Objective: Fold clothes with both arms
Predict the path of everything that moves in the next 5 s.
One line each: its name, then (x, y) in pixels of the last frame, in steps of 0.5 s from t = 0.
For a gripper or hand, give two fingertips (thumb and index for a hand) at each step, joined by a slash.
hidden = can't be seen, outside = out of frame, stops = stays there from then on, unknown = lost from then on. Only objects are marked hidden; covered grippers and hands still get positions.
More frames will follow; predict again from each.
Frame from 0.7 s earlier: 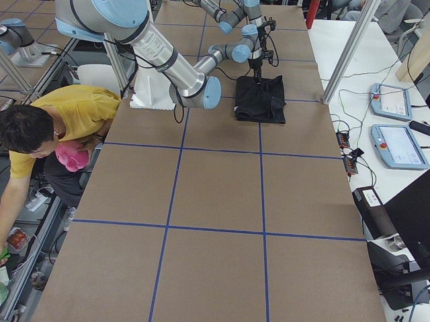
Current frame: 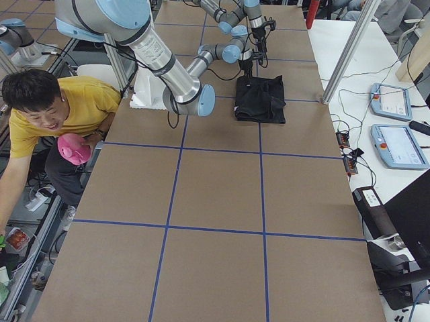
pink plush toy: (73, 149) (72, 149) (71, 147) (73, 138) (75, 128) (79, 117) (87, 105) (89, 99) (82, 101) (77, 104) (73, 108)
green-handled reacher tool: (1, 244) (7, 259) (15, 268) (37, 232) (60, 195) (77, 168) (83, 161) (86, 155) (84, 149) stops
hand on the left: outside outside (25, 229)/(26, 238) (42, 195)/(41, 204) (58, 161)/(57, 169) (72, 137)/(69, 145) (79, 131)/(76, 139) (81, 120)/(78, 130) (74, 101)/(73, 116) (70, 94)/(68, 111) (67, 98)/(64, 114)
hand on the right: (81, 143)/(87, 157) (81, 143)/(87, 157) (80, 142)/(86, 156) (82, 134)/(88, 147) (83, 125)/(90, 139) (87, 117)/(91, 130) (97, 109)/(93, 121) (100, 102)/(92, 113) (95, 95)/(89, 107) (90, 93)/(86, 106) (86, 96)/(83, 109)
robot's left gripper: (265, 53)/(263, 59) (265, 53)/(263, 59) (263, 51)/(260, 57) (262, 50)/(260, 56) (257, 40)/(254, 46) (255, 15)/(250, 23) outside/(245, 4) outside outside stops
robot's right gripper: (251, 80)/(250, 89) (256, 91)/(256, 92) (273, 101)/(273, 101) (284, 101)/(284, 102) (279, 105)/(280, 115) (262, 130)/(268, 143) (242, 170)/(249, 189) (205, 209)/(207, 234) (197, 212)/(196, 238) (205, 208)/(204, 232) (206, 208)/(205, 232)

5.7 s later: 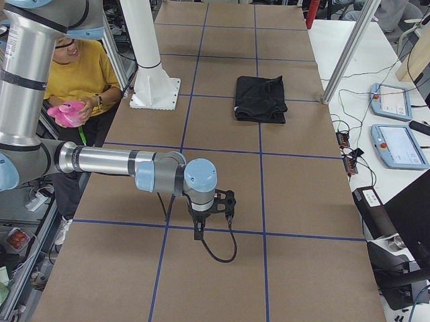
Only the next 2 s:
pink plush toy: (68, 114) (68, 80) stops
hand on the left: (62, 104)/(58, 119) (61, 87)/(62, 97) (58, 85)/(60, 94) (56, 83)/(58, 92) (53, 82)/(55, 91)
hand on the right: (81, 100)/(78, 113) (77, 74)/(72, 79) (77, 71)/(71, 75) (77, 69)/(69, 74) (77, 68)/(68, 73)
robot's right gripper: (201, 211)/(200, 235) (200, 211)/(199, 235) (197, 217)/(194, 241) stops

